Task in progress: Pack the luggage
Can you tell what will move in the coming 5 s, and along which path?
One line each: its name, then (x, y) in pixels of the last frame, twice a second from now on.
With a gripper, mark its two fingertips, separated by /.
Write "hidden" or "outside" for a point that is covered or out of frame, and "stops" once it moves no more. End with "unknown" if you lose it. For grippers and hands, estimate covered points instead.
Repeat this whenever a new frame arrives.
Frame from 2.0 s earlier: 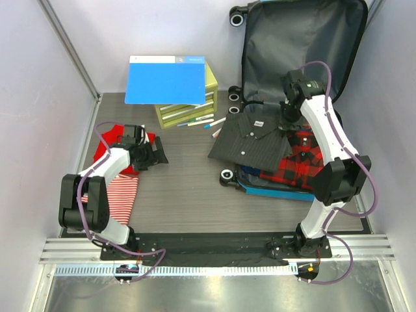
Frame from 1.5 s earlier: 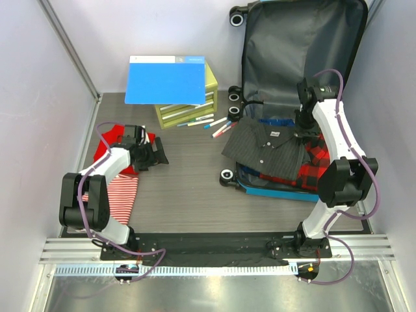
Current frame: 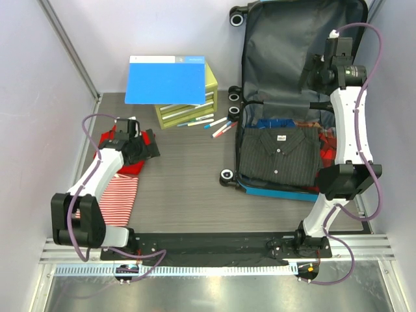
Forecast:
red folded garment: (124, 150) (124, 150) (124, 150) (124, 149) (132, 147) (158, 150) (188, 152) (192, 152) stops
robot's left gripper: (138, 161)/(158, 154) (124, 168)/(146, 160) (128, 171)/(146, 164) (134, 169)/(141, 167) (148, 165)/(148, 165) (177, 166)/(178, 166) (207, 172)/(208, 172) (194, 177)/(211, 175) (176, 173)/(193, 170) (161, 163)/(179, 159) (173, 156)/(188, 152)
robot's right gripper: (298, 84)/(317, 90) (220, 113)/(237, 112) (207, 128)/(223, 126) (208, 131)/(224, 129) (211, 133)/(227, 129) (211, 139)/(227, 136) (214, 150)/(230, 148) (209, 149)/(224, 148) (194, 146)/(209, 146) (212, 148)/(228, 149) (210, 157)/(225, 159)

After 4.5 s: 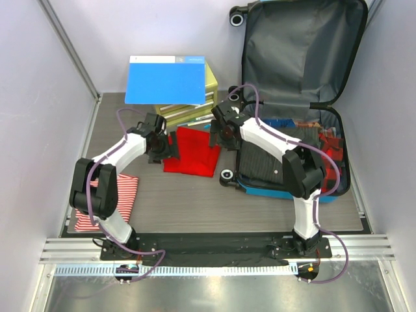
red folded garment: (192, 152) (192, 152) (192, 152) (192, 152) (196, 151) (209, 147) (228, 139) (248, 131) (261, 131) (269, 135) (270, 135)
robot's left gripper: (162, 162)/(179, 158) (173, 157)/(188, 153) (172, 164)/(187, 160) (171, 165)/(187, 161) (165, 162)/(182, 157) (158, 164)/(174, 158) (157, 167)/(173, 161) (157, 169)/(174, 163) (158, 169)/(174, 163) (158, 170)/(174, 164) (153, 161)/(170, 155)
robot's right gripper: (212, 148)/(228, 150) (209, 158)/(225, 159) (207, 158)/(220, 159) (208, 158)/(211, 159) (210, 156)/(210, 156) (215, 144)/(215, 144) (247, 128)/(248, 128) (267, 123)/(268, 123) (287, 129)/(288, 129) (285, 131)/(301, 132) (269, 120)/(285, 124)

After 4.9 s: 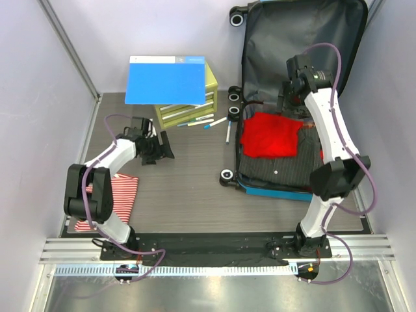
red and white striped garment: (107, 202) (107, 202) (107, 202) (111, 200) (134, 188) (156, 176) (176, 166) stops
robot's left gripper: (156, 163)/(173, 157) (136, 164)/(156, 158) (121, 185)/(137, 178) (127, 194)/(139, 189) (133, 190)/(133, 190) (177, 167)/(177, 167) (195, 158)/(207, 150) (184, 143)/(200, 136) (136, 159)/(155, 151) (137, 165)/(156, 159) (138, 165)/(157, 159)
robot's right gripper: (280, 115)/(298, 117) (265, 143)/(280, 147) (266, 142)/(281, 147) (263, 136)/(277, 141) (264, 130)/(278, 135) (261, 129)/(274, 134) (248, 129)/(263, 134) (210, 143)/(225, 143) (194, 160)/(208, 162) (189, 169)/(202, 171) (188, 166)/(199, 168)

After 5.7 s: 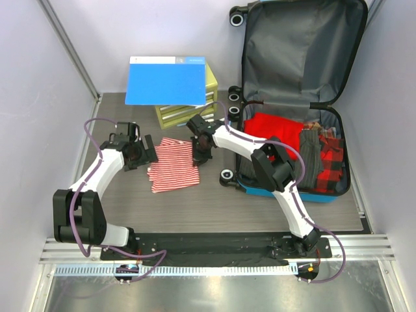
red and white striped garment: (174, 165) (197, 159) (213, 155) (232, 144) (247, 140) (256, 148) (265, 152) (274, 156) stops
robot's left gripper: (137, 167)/(156, 160) (137, 167)/(156, 160) (137, 170)/(156, 163) (137, 170)/(156, 164) (139, 172)/(158, 165) (140, 173)/(158, 166) (141, 173)/(159, 166) (141, 173)/(160, 166) (142, 168)/(160, 161) (153, 159)/(171, 154) (167, 145)/(186, 141)
robot's right gripper: (195, 166)/(196, 166) (215, 150)/(215, 150) (226, 138)/(226, 138) (242, 133)/(243, 133) (273, 133)/(274, 133) (284, 147)/(284, 147) (297, 150)/(297, 150) (291, 134)/(314, 137) (300, 77)/(323, 87) (331, 44)/(348, 57) (338, 42)/(356, 51)

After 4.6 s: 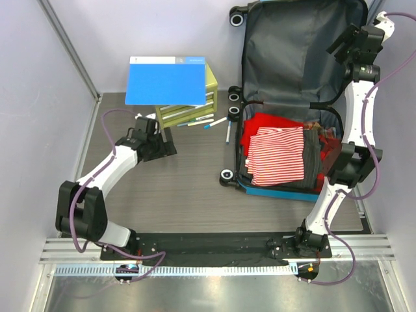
robot's left gripper: (158, 156)/(176, 152) (168, 145)/(186, 141) (171, 141)/(190, 137) (179, 143)/(198, 140) (185, 140)/(203, 138) (187, 141)/(206, 138) (192, 141)/(211, 138) (195, 139)/(214, 137) (195, 138)/(214, 136) (201, 125)/(219, 123) (205, 118)/(223, 116)
robot's right gripper: (333, 45)/(351, 57) (335, 43)/(353, 51) (329, 55)/(346, 61) (326, 60)/(344, 65) (331, 56)/(352, 58) (329, 56)/(349, 58) (325, 50)/(345, 54) (337, 49)/(361, 51) (340, 58)/(358, 59) (346, 54)/(349, 54) (345, 53)/(349, 53)

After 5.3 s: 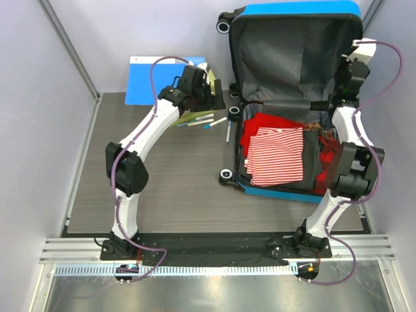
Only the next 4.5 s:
dark pinstriped shirt: (280, 159) (272, 164) (258, 171) (246, 176) (239, 182) (231, 194) (224, 206) (224, 206) hidden hidden
red folded garment: (271, 137) (267, 141) (254, 146) (244, 150) (237, 155) (229, 166) (222, 177) (222, 177) hidden hidden
red and white striped garment: (275, 157) (265, 161) (246, 164) (232, 167) (224, 173) (214, 186) (207, 197) (207, 197) (207, 197) hidden
blue suitcase: (292, 101) (290, 111) (279, 123) (271, 133) (264, 146) (252, 165) (241, 180) (237, 184) (231, 187) (230, 190)
red plaid shirt: (302, 162) (297, 171) (282, 181) (269, 190) (262, 197) (254, 211) (249, 223) (249, 223) (249, 223) hidden
robot's left gripper: (206, 108)/(224, 106) (180, 97)/(199, 92) (177, 116)/(195, 112) (171, 131)/(189, 129) (162, 138)/(181, 135) (148, 148)/(168, 143) (143, 152)/(163, 145) (128, 129)/(149, 120) (120, 131)/(143, 121) (127, 150)/(148, 140)
robot's right gripper: (348, 58)/(352, 59) (355, 77)/(360, 79) (354, 99)/(359, 100) (346, 118)/(352, 119) (343, 137)/(349, 138) (330, 157)/(339, 156) (307, 176)/(324, 171) (297, 196)/(317, 187) (306, 216)/(334, 206) (316, 174)/(343, 175)

